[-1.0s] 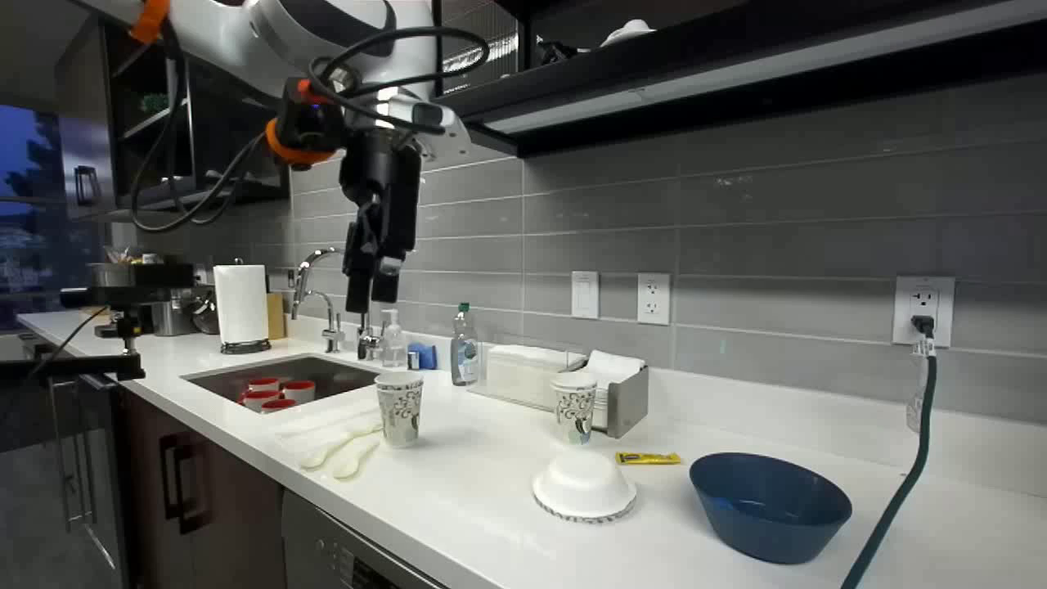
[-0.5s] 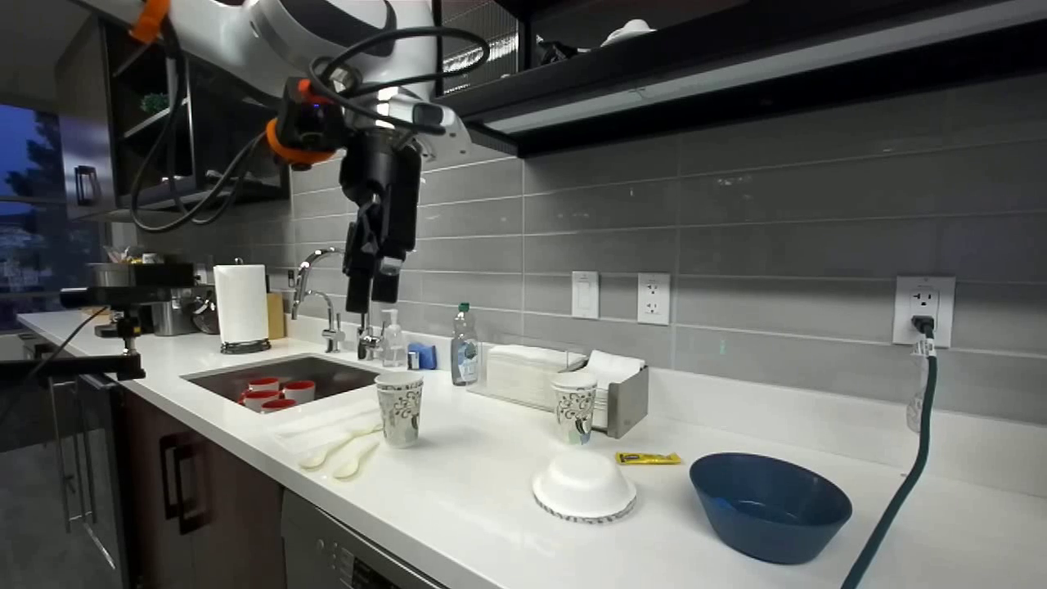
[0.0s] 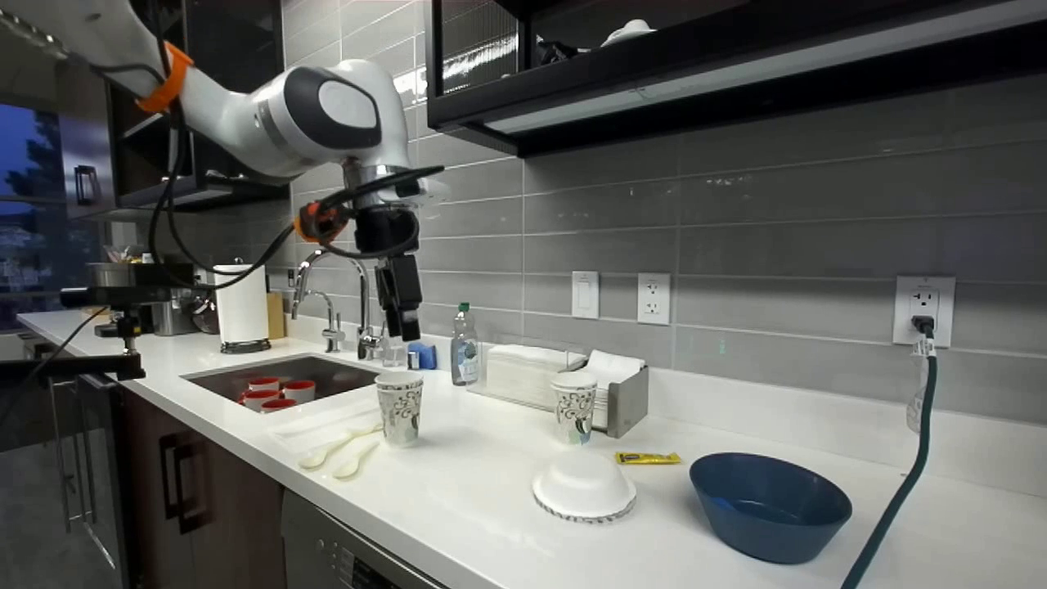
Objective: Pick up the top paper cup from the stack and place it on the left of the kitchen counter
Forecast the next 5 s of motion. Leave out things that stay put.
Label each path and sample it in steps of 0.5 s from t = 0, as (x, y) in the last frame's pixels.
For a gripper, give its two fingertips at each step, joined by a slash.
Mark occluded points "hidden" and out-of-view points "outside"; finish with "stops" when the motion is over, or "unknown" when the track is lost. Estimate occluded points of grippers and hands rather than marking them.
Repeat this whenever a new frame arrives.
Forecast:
patterned paper cup: (399, 409) (399, 409) (399, 409) (399, 409) (398, 409) (399, 406) (396, 386) (393, 364) (394, 319) (437, 352) (472, 399)
gripper: (413, 338)/(400, 335) (392, 378)/(379, 368) (399, 384)/(385, 369) (405, 388)/(395, 378) (403, 383)/(402, 382) (404, 382)/(404, 382) (401, 368)/(401, 367) (401, 336)/(400, 335) (398, 284)/(397, 284) (444, 320)/(444, 320) (475, 374)/(475, 373)

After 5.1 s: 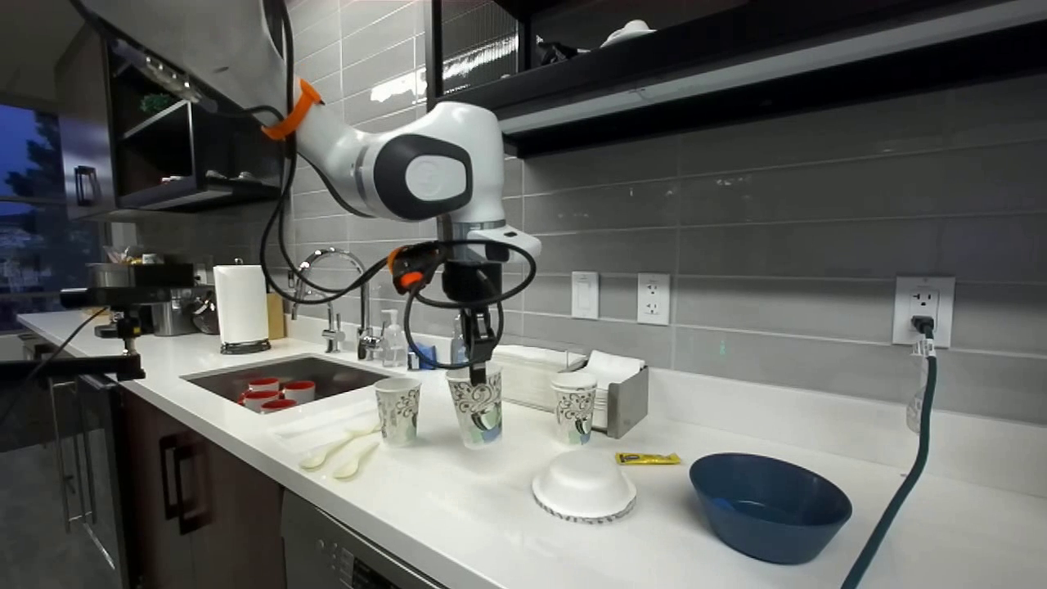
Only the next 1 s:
patterned paper cup: (476, 406) (492, 430) (505, 452)
gripper: (479, 381)/(479, 380) (495, 422)/(495, 420) (496, 435)/(495, 424)

